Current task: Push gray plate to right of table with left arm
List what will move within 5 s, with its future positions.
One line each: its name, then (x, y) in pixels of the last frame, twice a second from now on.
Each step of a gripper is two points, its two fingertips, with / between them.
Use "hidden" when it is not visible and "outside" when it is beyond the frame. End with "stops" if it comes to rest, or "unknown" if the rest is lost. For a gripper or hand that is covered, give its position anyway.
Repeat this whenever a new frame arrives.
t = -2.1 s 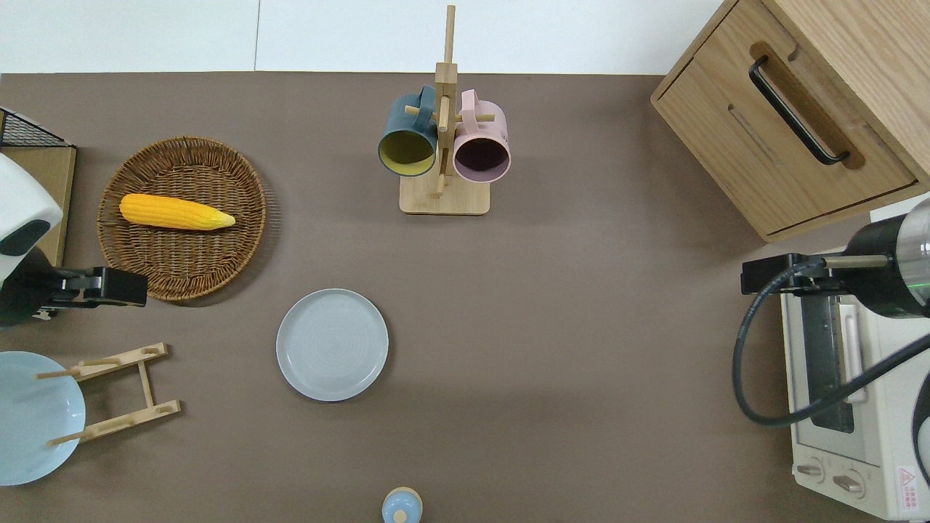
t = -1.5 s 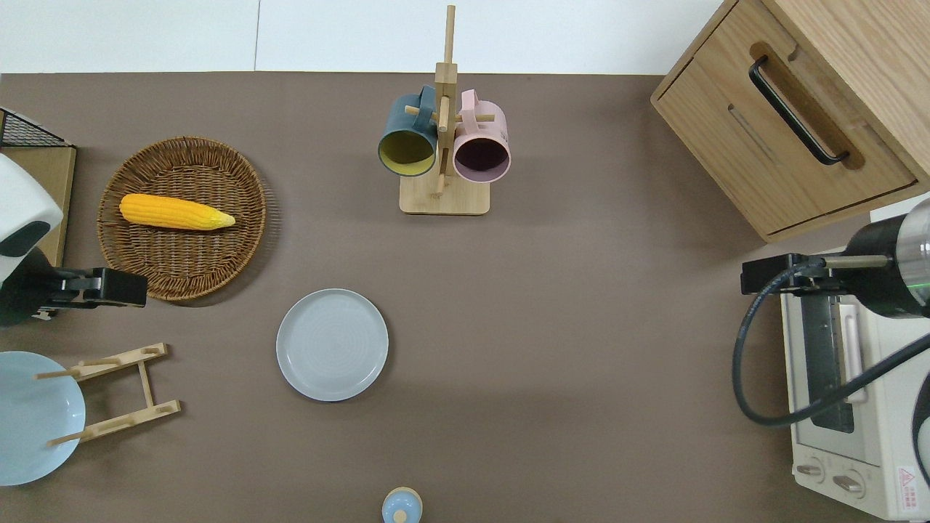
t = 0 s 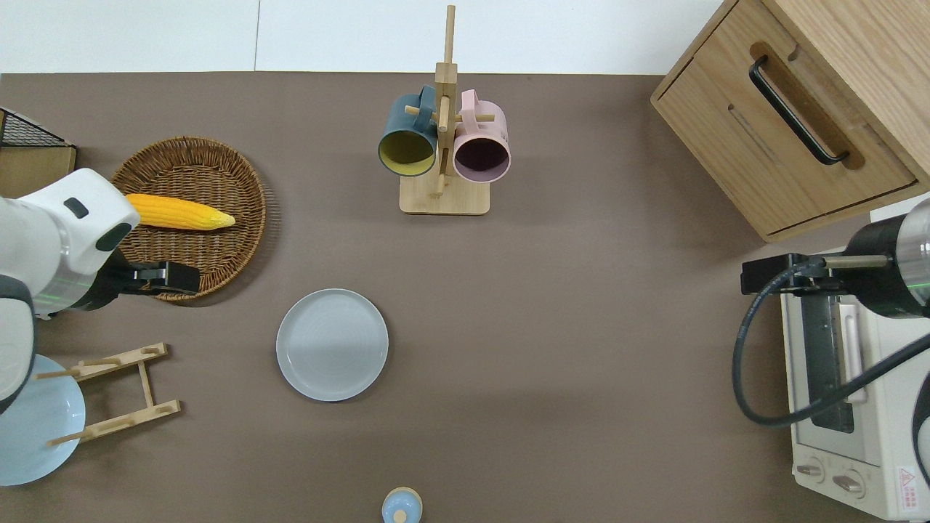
gray plate: (333, 344) (333, 344) (333, 344) (333, 344) (333, 344) (330, 346) (328, 348) (338, 347) (348, 345) (369, 346) (403, 350)
robot's left gripper: (190, 290)/(118, 293) (238, 304)/(177, 311) (254, 321)/(198, 329) (272, 339)/(220, 348) (287, 358)/(238, 367) (294, 364)/(256, 371) (278, 364)/(276, 364) (278, 364)/(276, 364) (295, 363)/(294, 363) (318, 362)/(316, 363) (351, 364)/(350, 365)

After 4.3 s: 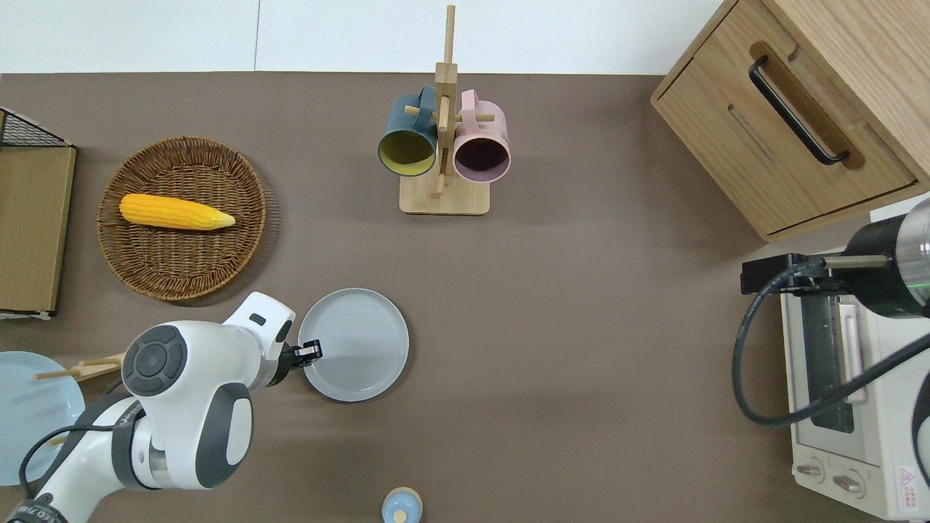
gray plate: (353, 344) (387, 348) (421, 352) (453, 355) (484, 355) (514, 356) (543, 358) (556, 360) stops
robot's left gripper: (306, 362)/(305, 362) (336, 363)/(335, 364) (373, 365)/(371, 366) (403, 368)/(402, 369) (437, 372)/(435, 372) (467, 366)/(465, 366) (497, 369)/(495, 369) (510, 372)/(509, 373) (529, 372)/(506, 378) (536, 369)/(487, 383) (493, 354)/(442, 370)

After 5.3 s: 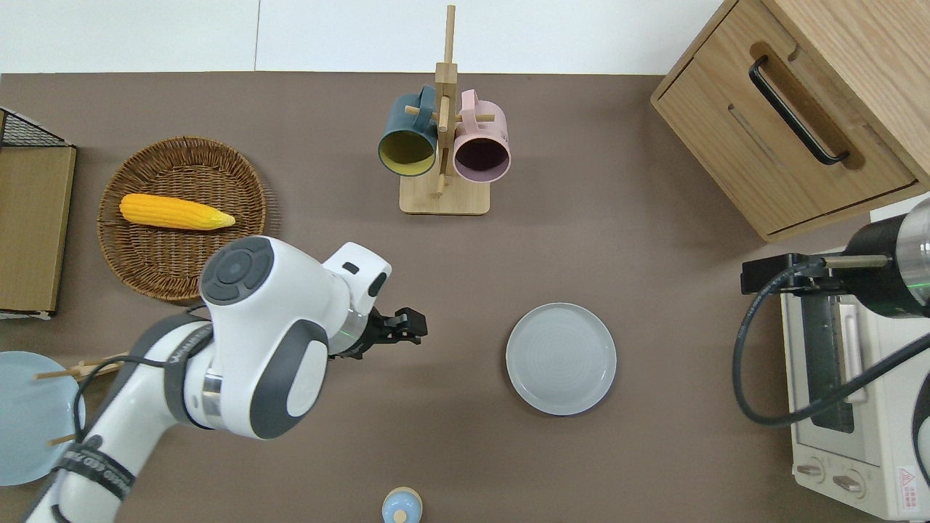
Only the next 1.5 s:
robot's left gripper: (426, 342)/(374, 357) (327, 317)/(269, 333) (250, 308)/(180, 319) (186, 289)/(105, 305)

